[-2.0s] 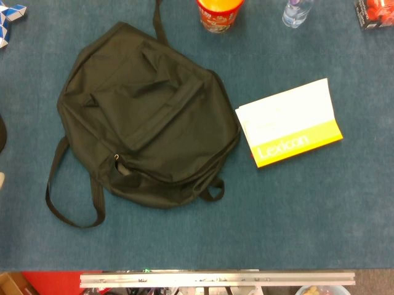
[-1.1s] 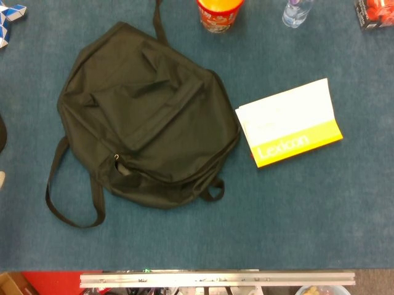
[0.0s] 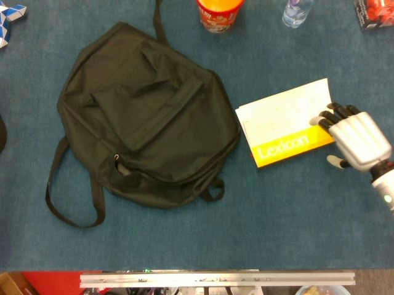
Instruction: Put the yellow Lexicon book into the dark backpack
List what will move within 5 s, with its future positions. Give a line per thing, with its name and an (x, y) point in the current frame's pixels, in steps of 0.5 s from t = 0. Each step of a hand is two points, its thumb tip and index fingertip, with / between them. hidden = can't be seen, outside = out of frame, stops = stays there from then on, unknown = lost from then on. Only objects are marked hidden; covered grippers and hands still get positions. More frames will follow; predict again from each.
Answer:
yellow and white Lexicon book: (289, 122) (289, 122) (288, 122) (284, 118) (278, 106) (273, 98) (281, 83) (310, 69) (361, 65) (382, 66) (386, 69)
left robot hand: outside outside outside outside outside outside outside (9, 168)/(10, 121) (71, 184)/(93, 145) (119, 191)/(150, 158) (140, 190)/(174, 155)
right robot hand: (328, 157)/(310, 123) (316, 155)/(298, 124) (311, 153)/(294, 124) (306, 145)/(290, 121) (298, 128)/(287, 111) (295, 112)/(291, 103) (303, 95)/(301, 86) (336, 73)/(334, 62) outside outside outside

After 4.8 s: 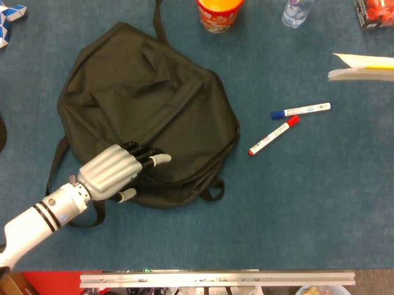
yellow and white Lexicon book: (384, 68) (388, 70) (392, 70) (393, 69) (393, 69) (378, 74) (329, 88) (278, 98) (233, 103) (208, 107) (185, 110)
left robot hand: (135, 191)/(170, 158) (147, 188)/(181, 151) (159, 183)/(188, 147) (168, 167)/(180, 148) (167, 151)/(165, 145) (155, 129)/(148, 123) (150, 113)/(137, 111) (152, 106)/(136, 105) (151, 101)/(134, 101) (145, 96)/(127, 97) (139, 92)/(121, 93)
right robot hand: outside outside outside outside outside outside (353, 94)/(350, 82) (309, 98)/(305, 87) (260, 101)/(255, 91) (233, 105)/(227, 95) (210, 107)/(203, 97)

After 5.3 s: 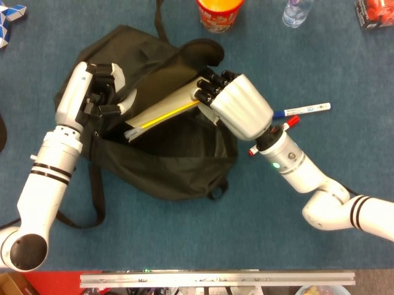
yellow and white Lexicon book: (175, 109) (170, 110) (165, 111) (158, 111) (162, 117) (167, 118) (167, 122) (164, 117) (159, 116) (161, 120) (165, 129)
left robot hand: (135, 90)/(117, 92) (130, 88)/(112, 90) (126, 87)/(107, 89) (123, 88)/(104, 89) (118, 88)/(98, 88) (117, 90)/(96, 90) (119, 92)/(98, 92) (119, 94)/(98, 94) (113, 93)/(92, 93) (113, 93)/(92, 93) (112, 96)/(92, 96)
right robot hand: (199, 105)/(192, 96) (192, 108)/(186, 100) (184, 107)/(177, 97) (177, 107)/(169, 98) (183, 125)/(175, 117) (191, 124)/(184, 114) (194, 133)/(185, 123) (184, 125)/(177, 115) (173, 131)/(164, 112) (182, 139)/(153, 105) (213, 148)/(181, 99)

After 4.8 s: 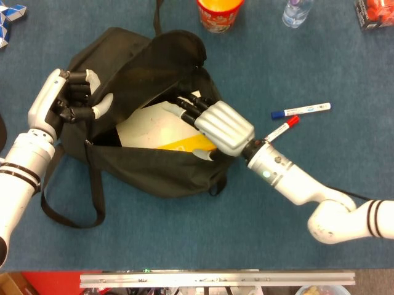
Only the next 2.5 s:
dark backpack: (143, 111) (144, 113) (145, 118) stops
yellow and white Lexicon book: (165, 127) (166, 131) (168, 133) (168, 136) stops
left robot hand: (112, 94)/(92, 94) (111, 99)/(92, 98) (128, 138)/(114, 133) (128, 177)/(140, 129) (124, 169)/(135, 103) (62, 133)/(63, 80)
right robot hand: (193, 151)/(163, 106) (242, 144)/(210, 87) (339, 126)/(324, 57) (368, 126)/(362, 55) (387, 127)/(385, 56) outside

